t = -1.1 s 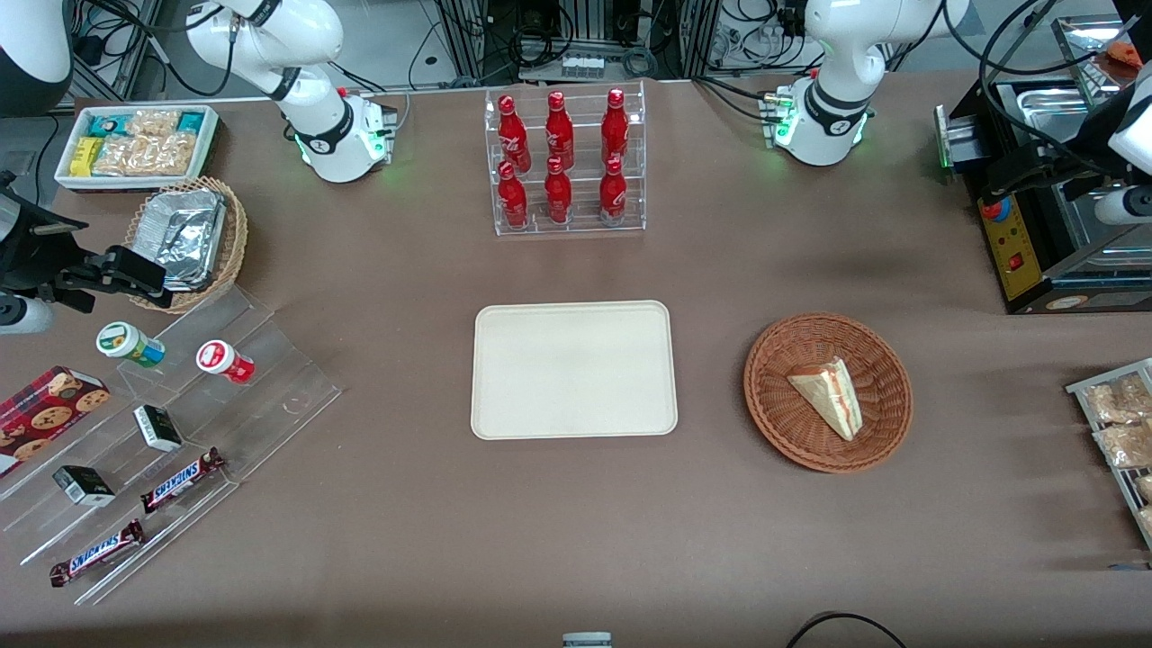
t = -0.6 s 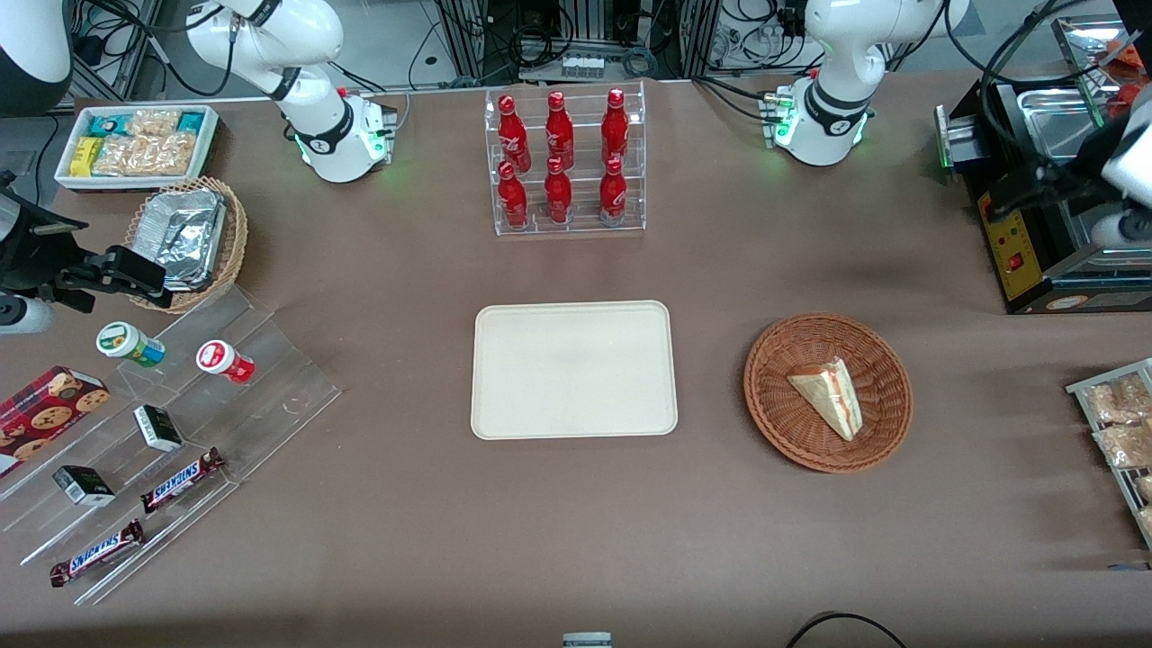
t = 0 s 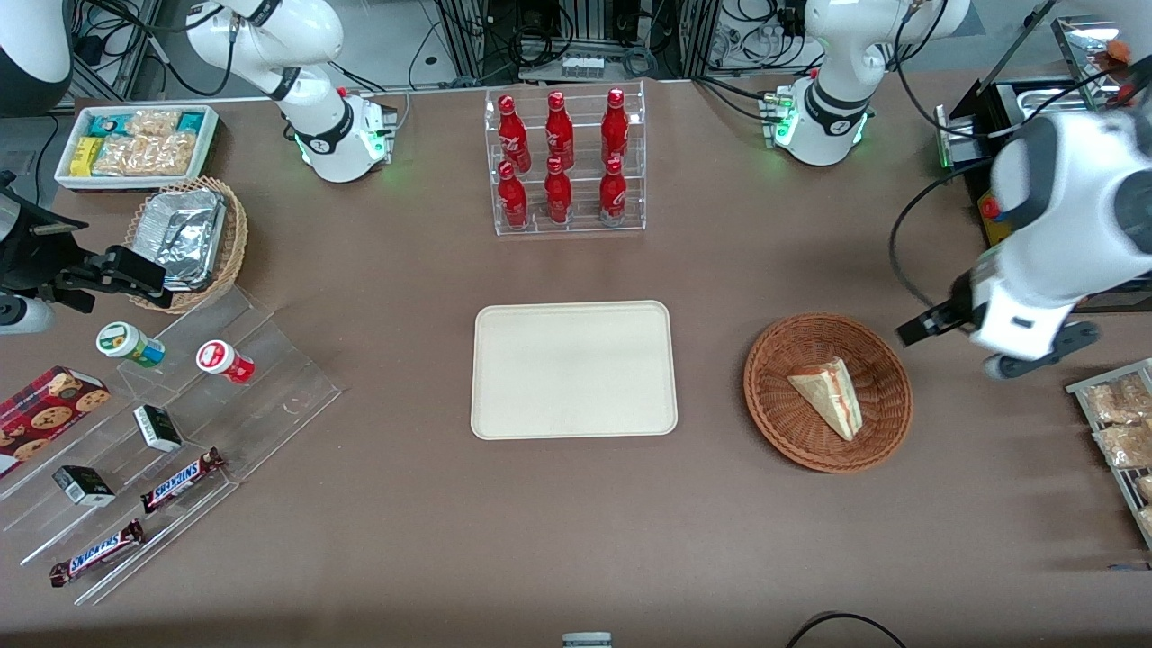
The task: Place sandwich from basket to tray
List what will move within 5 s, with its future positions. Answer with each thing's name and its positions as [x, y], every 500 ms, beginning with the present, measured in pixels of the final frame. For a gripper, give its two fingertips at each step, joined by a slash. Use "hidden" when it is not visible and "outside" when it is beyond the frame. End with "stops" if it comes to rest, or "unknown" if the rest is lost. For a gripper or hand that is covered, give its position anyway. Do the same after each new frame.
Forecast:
triangular sandwich: [830, 394] [830, 394] [830, 394] [830, 394] [830, 374] [727, 358] [627, 351] [579, 362] stops
gripper: [906, 337]/[960, 313] [844, 381]/[882, 348] [824, 390]/[857, 359] [822, 393]/[842, 373] [836, 367]/[844, 360] [720, 330]/[728, 326] [606, 323]/[615, 321] [573, 339]/[581, 338] [559, 349]/[583, 346] [607, 343]/[662, 324] [786, 339]/[845, 310]

